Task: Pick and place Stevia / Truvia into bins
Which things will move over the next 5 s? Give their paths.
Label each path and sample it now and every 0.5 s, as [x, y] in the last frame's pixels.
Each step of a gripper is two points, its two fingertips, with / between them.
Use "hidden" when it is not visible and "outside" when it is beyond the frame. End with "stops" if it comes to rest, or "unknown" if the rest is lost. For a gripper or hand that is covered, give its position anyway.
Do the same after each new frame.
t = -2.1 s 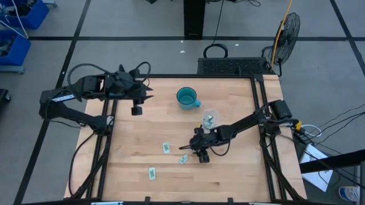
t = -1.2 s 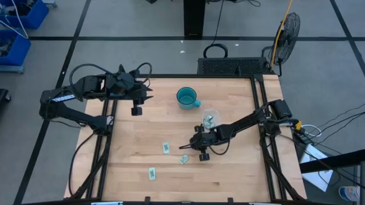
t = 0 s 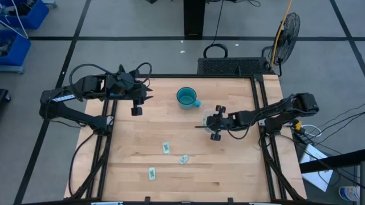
green and white sweetener packet: [184, 159] [184, 159] [184, 159] [184, 159] hidden hidden hidden [211, 122] hidden hidden hidden
robot's left gripper: [152, 90]/[153, 96] [152, 90]/[152, 96] [152, 90]/[152, 96] [151, 91]/[152, 97] [151, 91]/[152, 97] [151, 91]/[152, 97] [151, 91]/[152, 97] [151, 91]/[152, 97] [152, 116]/[151, 121] [164, 132]/[164, 136] [167, 145]/[165, 150]
robot's right gripper: [208, 123]/[209, 120] [194, 134]/[194, 128] [186, 160]/[183, 153] [184, 162]/[182, 156] [184, 158]/[183, 156] [185, 142]/[185, 141] [212, 119]/[212, 118] [208, 120]/[208, 116] [199, 117]/[200, 111] [197, 114]/[198, 109] [197, 114]/[198, 109]

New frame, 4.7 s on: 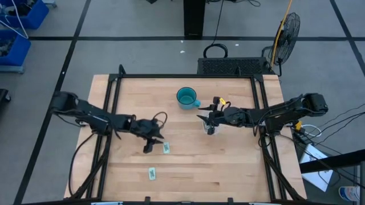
green and white sweetener packet: [166, 147] [166, 147] [169, 146] [172, 143] hidden [208, 118] stops
robot's left gripper: [164, 139]/[163, 143] [167, 145]/[165, 152] [169, 143]/[167, 149] [172, 144]/[172, 146] [186, 132]/[186, 134] [207, 118]/[207, 120] [209, 119]/[208, 124] [198, 117]/[196, 124] [168, 136]/[166, 143] [156, 167]/[154, 174] [153, 167]/[150, 174]
robot's right gripper: [197, 114]/[198, 109] [197, 114]/[198, 109] [197, 114]/[198, 109] [197, 114]/[198, 109] [200, 111]/[202, 105] [216, 114]/[217, 108] [216, 114]/[217, 108] [209, 115]/[210, 109] [199, 125]/[199, 119] [196, 126]/[196, 120] [196, 124]/[196, 117]

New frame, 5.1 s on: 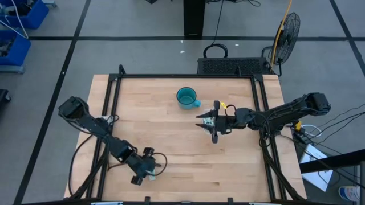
green and white sweetener packet: [152, 174] [152, 174] [153, 174] [156, 172] [172, 145] [193, 128] [209, 121] stops
robot's left gripper: [154, 169]/[152, 175] [152, 166]/[150, 173] [153, 167]/[150, 173] [154, 168]/[153, 170] [171, 143]/[170, 144] [193, 120]/[193, 120] [209, 116]/[209, 119] [191, 101]/[191, 107] [134, 86]/[136, 91] [127, 105]/[127, 110] [125, 104]/[125, 109]
robot's right gripper: [196, 123]/[196, 117] [196, 123]/[196, 117] [196, 123]/[196, 117] [196, 123]/[196, 117] [196, 123]/[196, 117] [200, 114]/[201, 108] [211, 105]/[213, 100] [221, 99]/[225, 94] [230, 96]/[234, 92] [223, 122]/[223, 116] [225, 117]/[225, 111]

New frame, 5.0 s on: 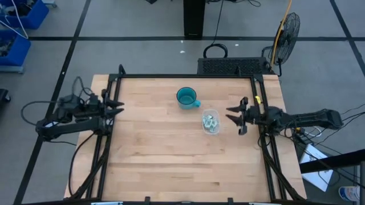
robot's left gripper: [125, 104]/[125, 109] [138, 110]/[138, 114] [144, 115]/[143, 120] stops
robot's right gripper: [225, 117]/[225, 111] [224, 111]/[225, 106] stops

